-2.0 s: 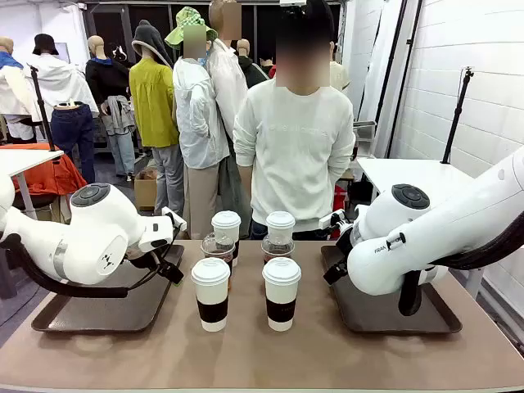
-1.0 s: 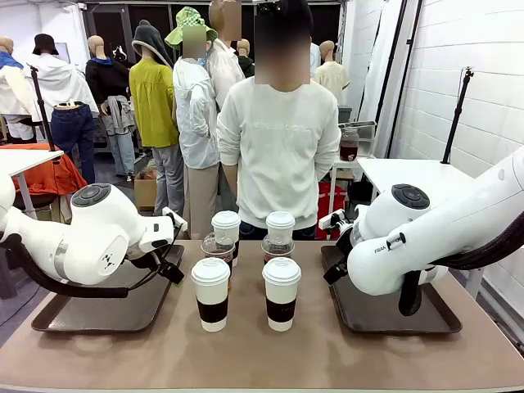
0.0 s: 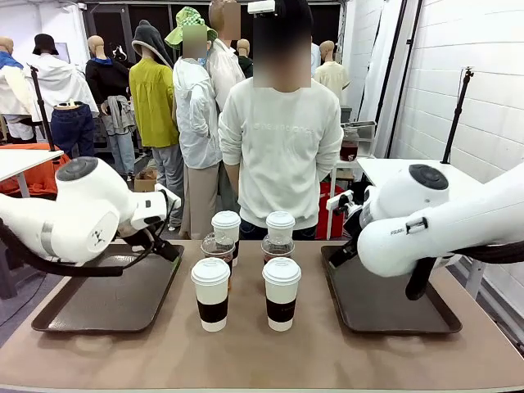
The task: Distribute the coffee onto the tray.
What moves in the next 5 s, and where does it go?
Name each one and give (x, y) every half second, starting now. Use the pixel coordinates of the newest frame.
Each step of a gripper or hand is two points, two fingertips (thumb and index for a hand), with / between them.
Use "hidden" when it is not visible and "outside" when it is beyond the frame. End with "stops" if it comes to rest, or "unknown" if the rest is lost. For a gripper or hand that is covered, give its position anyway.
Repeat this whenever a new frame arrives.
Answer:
white lidded coffee cup with black sleeve: (227, 239) (227, 239) (227, 239) (227, 239) (227, 239) (227, 239) (227, 239) (227, 239) (224, 235) (208, 215) (171, 205)
hand on the left: outside outside outside outside (230, 234)/(225, 244) (228, 234)/(223, 244) (235, 200)/(210, 209) (238, 204)/(214, 215) (237, 210)/(216, 222) (221, 189)/(197, 199) (188, 183)/(158, 182)
robot's left gripper: (174, 262)/(151, 248) (172, 232)/(148, 218) (165, 219)/(142, 205) (157, 203)/(141, 190) (154, 195)/(141, 184) stops
robot's right gripper: (357, 250)/(334, 264) (362, 228)/(339, 243) (364, 212)/(344, 227) (365, 206)/(352, 220) (362, 200)/(351, 214) (364, 200)/(352, 213) (364, 200)/(353, 213) (364, 200)/(353, 213) (364, 200)/(353, 213) (364, 200)/(354, 215) (348, 208)/(347, 228)

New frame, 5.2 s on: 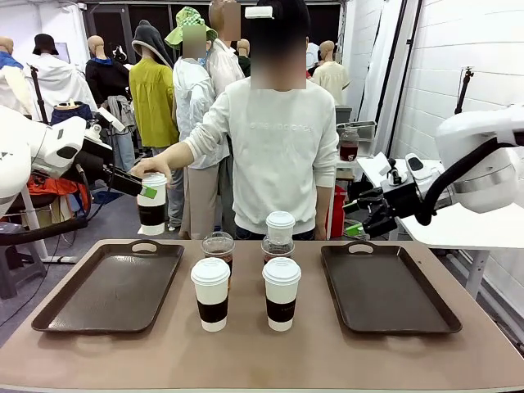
white lidded coffee cup with black sleeve: (151, 204) (127, 213) (116, 228) (112, 236) stops
hand on the left: (169, 185)/(138, 176) (145, 194)/(111, 190) (133, 213)/(96, 210) (134, 216)/(99, 209) (170, 209)/(149, 204) (234, 222)/(229, 230) (238, 233)/(232, 242) (238, 235)/(233, 244) (234, 237)/(228, 246) (238, 232)/(232, 242) (264, 207)/(251, 219)
hand on the right: (315, 241)/(318, 250) (316, 241)/(319, 250) (316, 241)/(319, 250) (317, 240)/(321, 249) (322, 240)/(325, 249) (329, 241)/(331, 250) (329, 242)/(332, 251) (325, 241)/(327, 250) (317, 241)/(320, 250) stops
robot's right gripper: (344, 213)/(347, 232) (347, 218)/(351, 236) (342, 219)/(345, 236) (324, 235)/(327, 253) (317, 248)/(322, 264) (316, 248)/(319, 264) (311, 248)/(314, 264) (302, 252)/(304, 267) (297, 255)/(298, 270) (291, 256)/(292, 272) (286, 257)/(287, 272)

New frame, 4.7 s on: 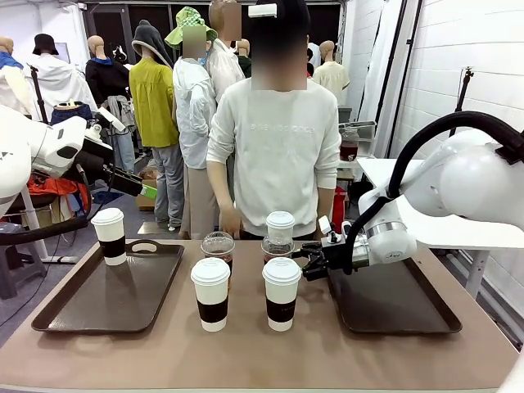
white lidded coffee cup with black sleeve: (280, 239) (280, 239) (280, 239) (267, 228) (254, 216) (232, 200) (191, 196) (140, 217) (113, 233) (97, 246) (94, 253)
clear plastic cup of amber drink: (278, 264) (278, 264) (277, 264) (276, 263) (275, 262) (276, 260) (282, 256) (313, 240) (349, 245) (367, 258) (374, 252)
hand on the left: (242, 228)/(235, 238) (278, 192)/(261, 206) (298, 210)/(271, 222) (279, 202)/(259, 213) (261, 193)/(246, 204) (233, 178)/(222, 188) (206, 174)/(175, 182) (157, 190)/(117, 195) (126, 215)/(87, 211) (110, 232)/(71, 223) (107, 240)/(70, 234)
robot's right gripper: (290, 257)/(290, 273) (283, 257)/(284, 272) (278, 259)/(280, 274) (273, 259)/(274, 274) (269, 265)/(271, 277) (270, 265)/(272, 275) (277, 259)/(279, 268) (307, 245)/(310, 254) (346, 245)/(350, 255) (358, 262)/(364, 274) (365, 257)/(368, 268)

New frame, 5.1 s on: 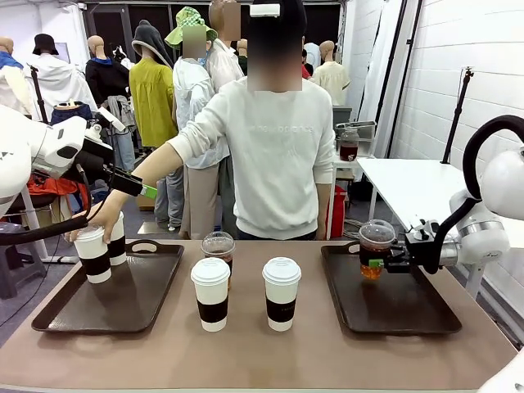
white lidded coffee cup with black sleeve: (281, 294) (281, 294) (281, 294) (281, 294) (281, 294) (281, 294) (281, 294) (281, 294) (283, 289) (271, 245) (239, 207)
hand on the left: (106, 242)/(70, 237) (142, 211)/(109, 201) (256, 203)/(251, 210) (261, 224)/(253, 230) (253, 233)/(244, 239) (267, 207)/(258, 216) (282, 222)/(272, 231) (302, 255)/(284, 268) (301, 256)/(290, 273) (283, 214)/(276, 229) (248, 180)/(239, 193)
hand on the right: (316, 239)/(318, 248) (321, 238)/(324, 248) (327, 239)/(329, 249) (328, 240)/(330, 250) (323, 239)/(326, 249) (317, 239)/(320, 249) stops
robot's right gripper: (366, 254)/(369, 264) (367, 246)/(369, 256) (364, 251)/(367, 260) (363, 253)/(366, 263) (367, 252)/(371, 265) (375, 255)/(378, 268) (379, 257)/(382, 269) (379, 257)/(382, 269) (394, 258)/(396, 270) (394, 260)/(399, 274) (385, 266)/(391, 284)

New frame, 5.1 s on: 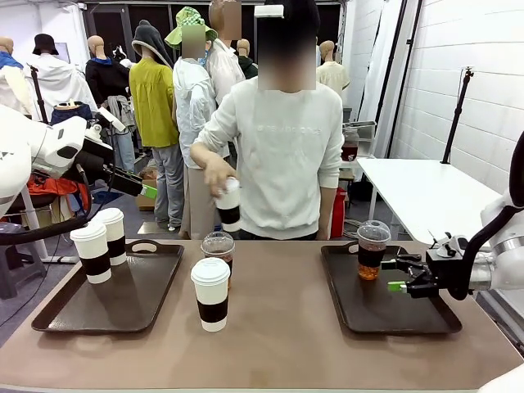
white lidded coffee cup with black sleeve: (228, 205) (169, 214) (153, 237) stops
hand on the left: (237, 178)/(226, 192) (184, 195)/(157, 197) (169, 224)/(141, 222) (179, 207)/(154, 197) (218, 194)/(207, 187) (253, 229)/(244, 236) (235, 236)/(229, 244) (229, 234)/(223, 243) stops
hand on the right: (317, 239)/(320, 248) (319, 239)/(322, 249) (325, 239)/(328, 249) (329, 240)/(332, 250) (329, 240)/(332, 250) (324, 235)/(329, 244) (287, 235)/(292, 244) (244, 236)/(247, 244) (219, 248)/(215, 267) (206, 260)/(201, 287) (208, 260)/(202, 287)
robot's right gripper: (381, 268)/(388, 286) (357, 269)/(363, 289) (335, 267)/(338, 286) (325, 268)/(328, 287) (327, 268)/(329, 287) (318, 263)/(319, 281) (304, 262)/(301, 279) (287, 255)/(284, 272) (277, 248)/(274, 263) (290, 256)/(288, 272) (295, 262)/(293, 278)

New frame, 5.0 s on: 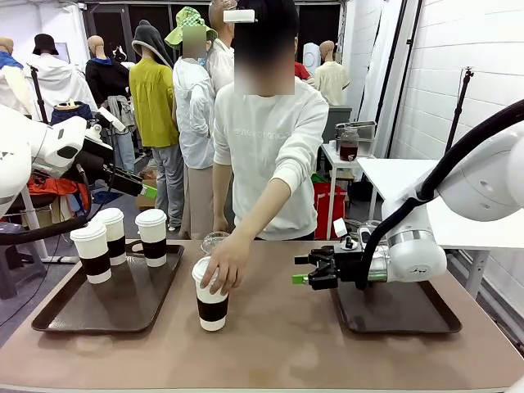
white lidded coffee cup with black sleeve: (212, 293) (209, 237) (207, 181) (188, 170) (144, 190) (102, 227) (75, 260) (78, 271) stops
hand on the left: (228, 232)/(223, 241) (218, 192)/(207, 206) (207, 153)/(191, 171) (196, 149)/(170, 163) (159, 170)/(124, 178) (119, 207)/(81, 203) (95, 239)/(49, 224) (95, 253)/(50, 252) (134, 230)/(97, 223) (247, 207)/(240, 215) (237, 235)/(229, 244)
hand on the right: (208, 260)/(202, 287) (201, 200)/(194, 221) (193, 140)/(187, 156) (218, 129)/(206, 139) (263, 140)/(256, 151) (291, 178)/(290, 191) (320, 219)/(323, 230) (319, 221)/(323, 233) (326, 224)/(329, 236) (333, 231)/(335, 242) (334, 233)/(337, 244)
robot's right gripper: (295, 262)/(293, 278) (295, 262)/(293, 278) (295, 262)/(293, 278) (290, 260)/(289, 276) (278, 257)/(275, 274) (261, 258)/(257, 274) (251, 251)/(248, 267) (250, 254)/(247, 270) (250, 254)/(247, 270) (239, 254)/(236, 270) (239, 252)/(236, 267)

